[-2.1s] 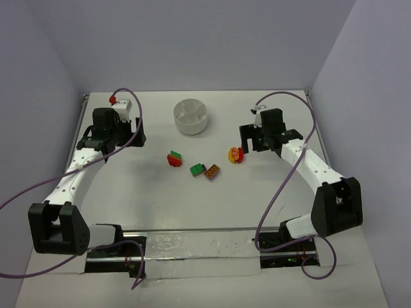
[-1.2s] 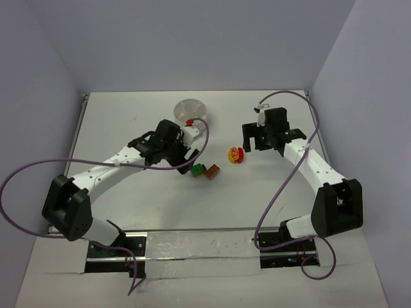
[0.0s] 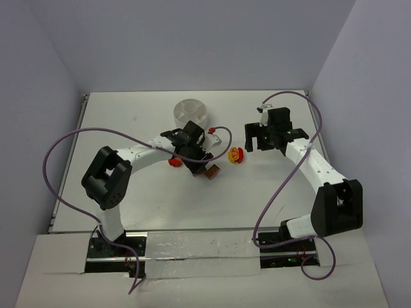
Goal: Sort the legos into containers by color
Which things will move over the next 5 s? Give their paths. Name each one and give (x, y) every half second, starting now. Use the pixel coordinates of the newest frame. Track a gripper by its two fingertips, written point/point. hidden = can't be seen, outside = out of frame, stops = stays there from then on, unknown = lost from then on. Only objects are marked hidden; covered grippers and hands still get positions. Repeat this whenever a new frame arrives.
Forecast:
green lego brick: (197, 169) (197, 169) (197, 166) (195, 156) (195, 166) (195, 166) (195, 167) (195, 167) (195, 167) (195, 167) (184, 149)
purple and pink lego piece: (200, 171) (200, 171) (199, 168) (198, 158) (199, 167) (199, 167) (199, 168) (199, 168) (199, 168) (199, 168) (202, 168)
robot's left gripper: (193, 163)/(201, 172) (196, 166)/(200, 172) (196, 161)/(200, 166) (194, 156)/(195, 163) (195, 162)/(195, 168) (196, 162)/(196, 168) (196, 163)/(196, 169) (196, 163)/(195, 170) (196, 162)/(195, 171) (196, 163)/(196, 169) (183, 142)/(184, 148)
robot's right gripper: (246, 147)/(266, 144) (246, 147)/(266, 144) (239, 149)/(256, 143) (220, 146)/(227, 132) (207, 162)/(211, 148) (202, 169)/(203, 155) (200, 170)/(201, 162) (200, 169)/(201, 162) (200, 169)/(200, 162) (200, 170)/(201, 163) (205, 170)/(206, 162)

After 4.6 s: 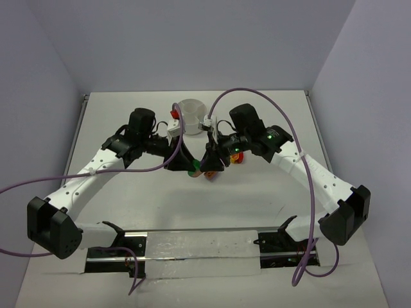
green lego brick: (195, 167) (180, 142) (173, 121) (166, 106) (163, 103) (163, 104) (164, 104) (165, 103) (168, 103) (172, 103) (176, 105)
purple and pink lego piece: (199, 168) (204, 167) (205, 128) (207, 109) (207, 108) (204, 110) (202, 112) (201, 115) stops
robot's left gripper: (196, 162)/(195, 168) (182, 140)/(183, 146) (167, 109)/(170, 113) (164, 101)/(167, 103) (162, 99)/(166, 101) (162, 100)/(166, 103) (163, 100)/(166, 103) (164, 100)/(167, 102) (168, 98)/(170, 100) (172, 99)/(174, 101) (176, 101)/(177, 103)
robot's right gripper: (200, 170)/(202, 162) (205, 169)/(207, 161) (205, 120)/(211, 114) (208, 113)/(212, 107) (206, 108)/(211, 102) (205, 109)/(209, 103) (202, 112)/(205, 106) (199, 114)/(205, 104) (195, 107)/(205, 93) (202, 96)/(215, 82) (203, 96)/(216, 82)

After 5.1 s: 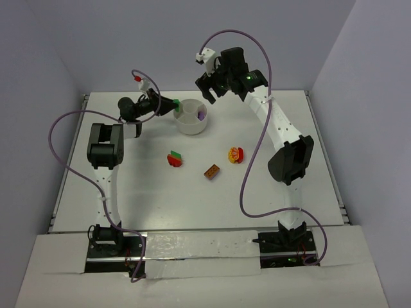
brown lego plate: (212, 171) (212, 171) (212, 171) (212, 171) (212, 171) (212, 171) (212, 171) (212, 171) (212, 170) (200, 143) (191, 136)
purple rounded lego brick: (213, 174) (213, 174) (213, 174) (213, 174) (213, 174) (213, 174) (213, 174) (213, 174) (213, 173) (203, 145) (195, 138)
robot's left gripper: (176, 102)/(178, 104) (178, 101)/(180, 104) (178, 100)/(181, 104) (162, 81)/(166, 86) (165, 136)/(178, 144) (191, 160)/(203, 171) (207, 163)/(218, 172) (209, 166)/(218, 173) (211, 167)/(216, 171) (198, 126)/(201, 129) (193, 136)/(193, 140)
robot's right gripper: (204, 96)/(216, 82) (204, 97)/(217, 83) (204, 100)/(216, 85) (214, 118)/(227, 103) (221, 135)/(236, 122) (237, 142)/(253, 132) (248, 142)/(265, 135) (249, 142)/(266, 134) (248, 142)/(266, 134) (240, 138)/(254, 130) (217, 137)/(224, 123)

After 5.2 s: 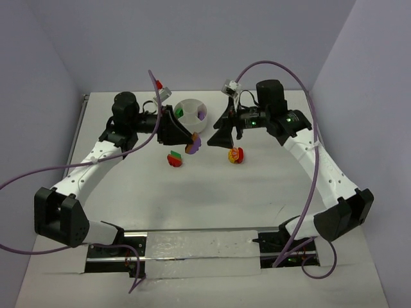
brown lego plate: (191, 142) (192, 145) (192, 147) (193, 148) (191, 148) (184, 143) (174, 129) (170, 126) (168, 123) (167, 116) (169, 103)
purple rounded lego brick: (195, 145) (195, 147) (196, 149) (196, 151) (197, 152) (199, 151) (206, 128) (206, 113) (204, 110) stops
robot's left gripper: (193, 137)/(193, 140) (194, 140)/(193, 143) (195, 141)/(194, 145) (196, 143)/(195, 146) (195, 144)/(194, 147) (186, 137)/(185, 141) (173, 123)/(175, 126) (169, 119)/(171, 123) (167, 118)/(169, 122) (167, 112)/(170, 115) (169, 98)/(172, 101)
robot's right gripper: (208, 142)/(213, 126) (200, 147)/(202, 134) (199, 149)/(199, 139) (198, 151)/(198, 145) (198, 152)/(198, 147) (202, 155)/(202, 150) (206, 125)/(211, 120) (207, 114)/(212, 109) (202, 104)/(208, 99) (202, 107)/(207, 102) (199, 111)/(209, 102)

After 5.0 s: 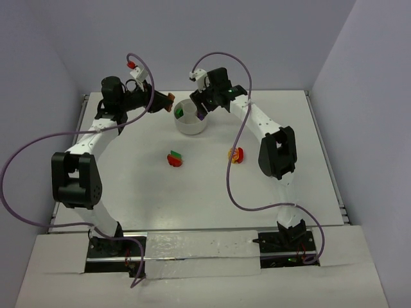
brown lego plate: (170, 102) (179, 105) (183, 111) (186, 113) (189, 113) (190, 114) (190, 118) stops
robot's left gripper: (169, 98)/(172, 101) (177, 100)/(180, 104) (183, 110)/(186, 116) (186, 110)/(190, 116) (188, 110)/(191, 115) (189, 109)/(193, 116) (187, 106)/(195, 117) (166, 89)/(173, 99) (164, 136)/(170, 144) (171, 149)/(169, 162) (179, 151)/(172, 167)
robot's right gripper: (199, 111)/(209, 102) (197, 111)/(209, 102) (224, 89)/(240, 83) (224, 93)/(240, 87) (223, 94)/(239, 88) (223, 95)/(238, 89) (222, 95)/(238, 89) (224, 104)/(239, 98) (228, 119)/(244, 113) (228, 124)/(244, 118) (228, 126)/(243, 120)

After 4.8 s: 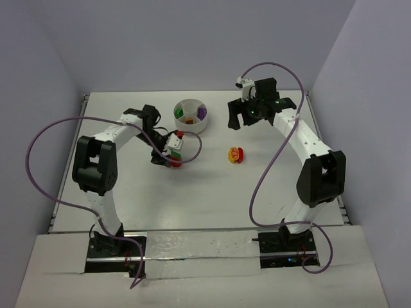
red and green lego stack: (175, 159) (175, 159) (176, 155) (181, 136) (189, 139) (194, 140) (195, 138) (196, 138) (200, 142) (202, 144) (197, 151)
robot's left gripper: (177, 151)/(170, 167) (179, 152)/(173, 169) (177, 154)/(174, 164) (179, 130)/(183, 142) (187, 134)/(193, 145) (189, 135)/(196, 146) (191, 133)/(198, 144) (191, 132)/(198, 143) (171, 117)/(185, 132) (178, 132)/(185, 146) (183, 139)/(183, 155)
robot's right gripper: (228, 126)/(244, 119) (227, 128)/(243, 122) (223, 138)/(238, 134) (212, 135)/(223, 132) (196, 140)/(205, 138) (195, 137)/(201, 139) (193, 136)/(198, 139) (194, 137)/(197, 140) (201, 144)/(204, 144) (209, 144)/(211, 140) (199, 158)/(200, 152)

